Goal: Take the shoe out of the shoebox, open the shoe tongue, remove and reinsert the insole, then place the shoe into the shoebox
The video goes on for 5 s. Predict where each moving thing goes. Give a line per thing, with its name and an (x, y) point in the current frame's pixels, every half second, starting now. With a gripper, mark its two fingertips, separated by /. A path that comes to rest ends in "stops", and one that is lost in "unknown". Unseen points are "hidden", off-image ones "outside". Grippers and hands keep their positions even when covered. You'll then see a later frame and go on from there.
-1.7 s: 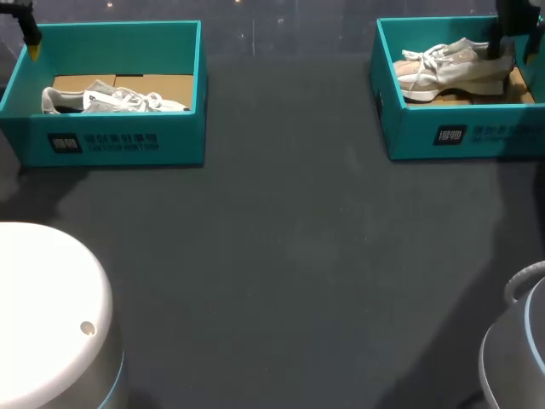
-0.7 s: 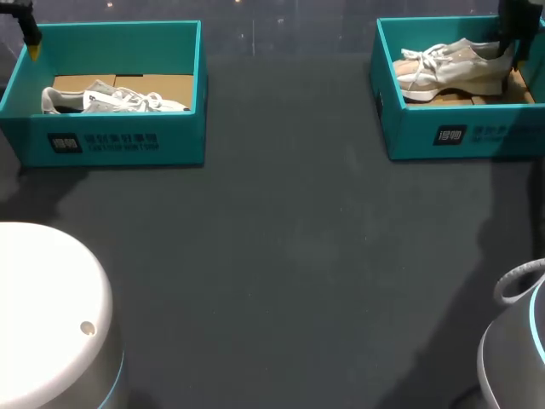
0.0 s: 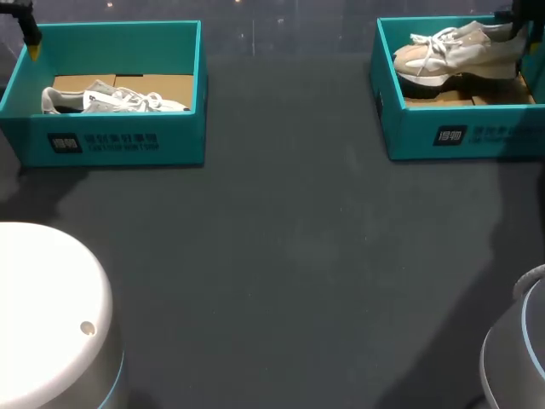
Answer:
beige and white sneaker: (461, 54) (466, 48) (475, 39) (481, 18) (481, 4) (468, 0) (445, 15) (423, 49) (400, 84) (364, 122) (333, 175)
robot's right gripper: (520, 53)/(528, 53) (524, 51)/(532, 51) (540, 39)/outside outside outside outside (524, 11)/(534, 10) (492, 60)/(502, 60) (483, 79)/(494, 79) (448, 123)/(459, 123) (417, 179)/(427, 180)

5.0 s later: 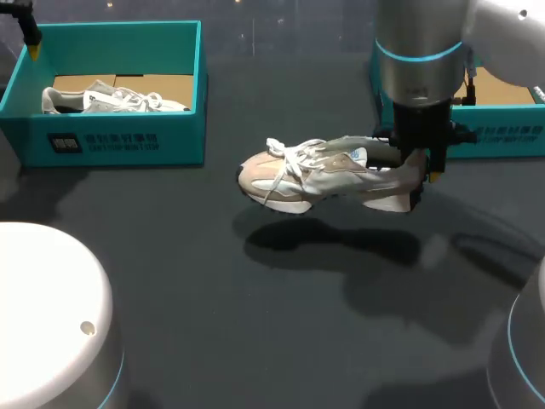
beige and white sneaker: (333, 175) (322, 205) (313, 235) (311, 257) (309, 262) stops
robot's right gripper: (417, 179)/(427, 180) (418, 192)/(428, 192) (393, 237)/(403, 238) (390, 257)/(400, 258) (386, 261)/(395, 261) (377, 259)/(394, 259) (360, 237)/(408, 234) (383, 226)/(426, 213) (423, 237)/(447, 214) (459, 249)/(456, 216) (471, 264)/(453, 220)

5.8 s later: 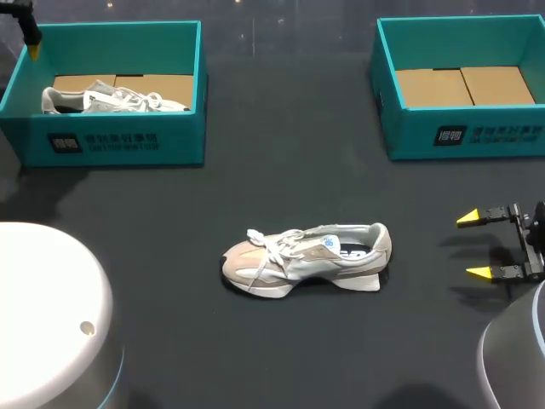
robot's right gripper: (465, 273)/(457, 230) (447, 271)/(443, 230) (422, 273)/(420, 232) (404, 280)/(404, 242) (391, 279)/(391, 241) (378, 277)/(377, 238) (365, 278)/(364, 239) (354, 281)/(353, 242) (347, 280)/(346, 243) (344, 278)/(342, 243) (343, 278)/(342, 243)

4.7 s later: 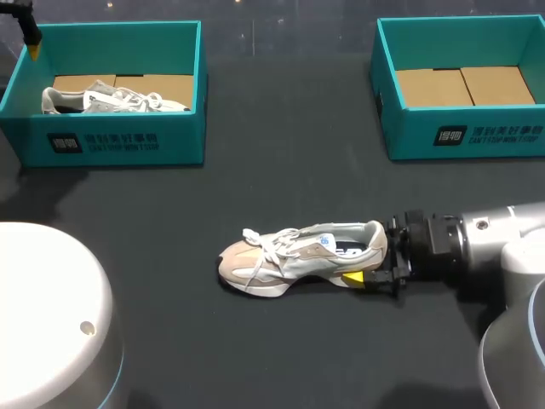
robot's left gripper: (31, 57)/outside (32, 57)/outside (57, 68)/(4, 79) (65, 73)/(21, 94) (95, 94)/(75, 124) (105, 128)/(112, 156) (127, 152)/(162, 176) (159, 191)/(212, 200) (186, 196)/(241, 202) (241, 212)/(295, 219) (268, 215)/(319, 222)

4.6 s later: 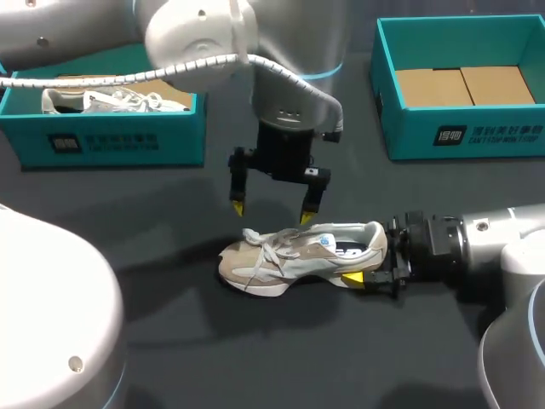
robot's left gripper: (246, 212)/(300, 219) (275, 216)/(326, 223) (305, 228)/(351, 237) (304, 235)/(345, 245) (292, 242)/(328, 251) (292, 237)/(320, 245) (300, 237)/(306, 238) (278, 233)/(279, 233) (248, 243)/(250, 243) (219, 252)/(243, 255) (225, 238)/(255, 242)

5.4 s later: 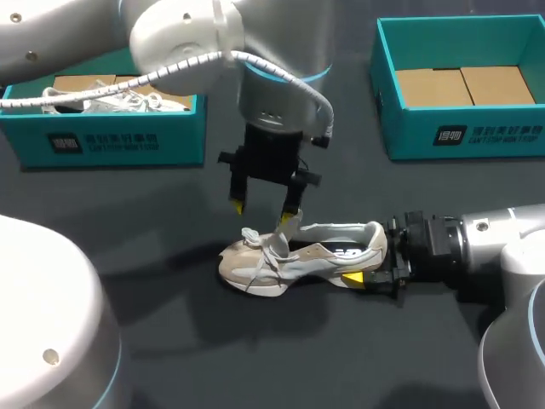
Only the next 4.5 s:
robot's left gripper: (245, 211)/(280, 220) (280, 200)/(289, 206) (310, 206)/(310, 206) (333, 215)/(333, 215) (338, 239)/(338, 239) (340, 246)/(340, 246) (338, 246)/(338, 246) (337, 255)/(337, 255) (322, 253)/(322, 253) (313, 260)/(313, 264)

